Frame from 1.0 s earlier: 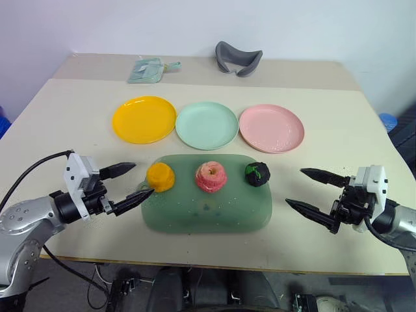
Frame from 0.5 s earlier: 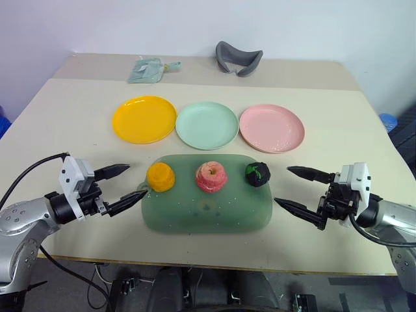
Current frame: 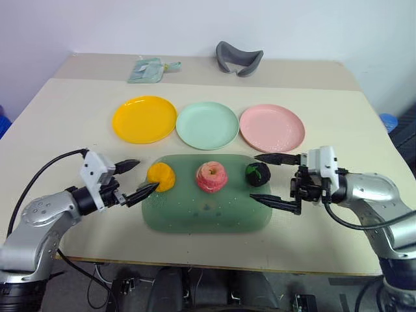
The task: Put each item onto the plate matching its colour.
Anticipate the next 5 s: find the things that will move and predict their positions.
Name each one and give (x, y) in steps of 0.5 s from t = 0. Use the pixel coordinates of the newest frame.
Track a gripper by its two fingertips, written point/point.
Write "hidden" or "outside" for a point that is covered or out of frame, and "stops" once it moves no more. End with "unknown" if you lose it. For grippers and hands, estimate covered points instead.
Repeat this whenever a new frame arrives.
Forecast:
yellow-orange fruit: (161, 177) (161, 177) (162, 148) (136, 114) (137, 115) (137, 115) (137, 116) (138, 116) (138, 116) (138, 116) (134, 117)
pink-red apple: (211, 177) (211, 177) (213, 175) (211, 176) (211, 176) (211, 176) (210, 176) (211, 176) (213, 173) (243, 130) (263, 112)
left gripper: (140, 161)/(159, 183) (155, 164)/(173, 184) (155, 138)/(174, 152) (128, 105)/(146, 109) (129, 107)/(145, 111) (127, 107)/(148, 112) (139, 114)/(164, 122) (159, 157)/(171, 185) (158, 165)/(169, 194) (160, 160)/(173, 187) (161, 158)/(176, 185)
right gripper: (254, 157)/(249, 195) (237, 157)/(236, 195) (238, 148)/(235, 184) (217, 105)/(201, 133) (214, 108)/(196, 131) (213, 105)/(194, 127) (214, 120)/(200, 146) (207, 155)/(199, 183) (209, 158)/(203, 185) (243, 116)/(233, 134) (268, 98)/(254, 111)

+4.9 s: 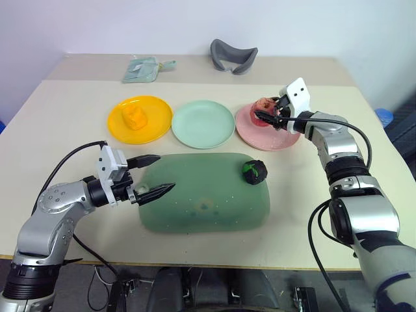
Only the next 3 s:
pink-red apple: (264, 112) (262, 115) (267, 124) (267, 124) (269, 124) (271, 124) (272, 124)
black and green ball: (255, 172) (254, 172) (254, 170) (250, 162) (218, 136) (194, 125) (192, 125)
left gripper: (161, 157)/(176, 184) (164, 160)/(178, 188) (174, 160)/(184, 192) (172, 159)/(183, 189) (161, 150)/(177, 175) (143, 145)/(165, 164) (131, 149)/(156, 166)
right gripper: (265, 99)/(254, 112) (274, 106)/(256, 123) (267, 152)/(256, 171) (250, 150)/(241, 167) (215, 127)/(203, 141) (210, 109)/(192, 124) (235, 122)/(216, 139)

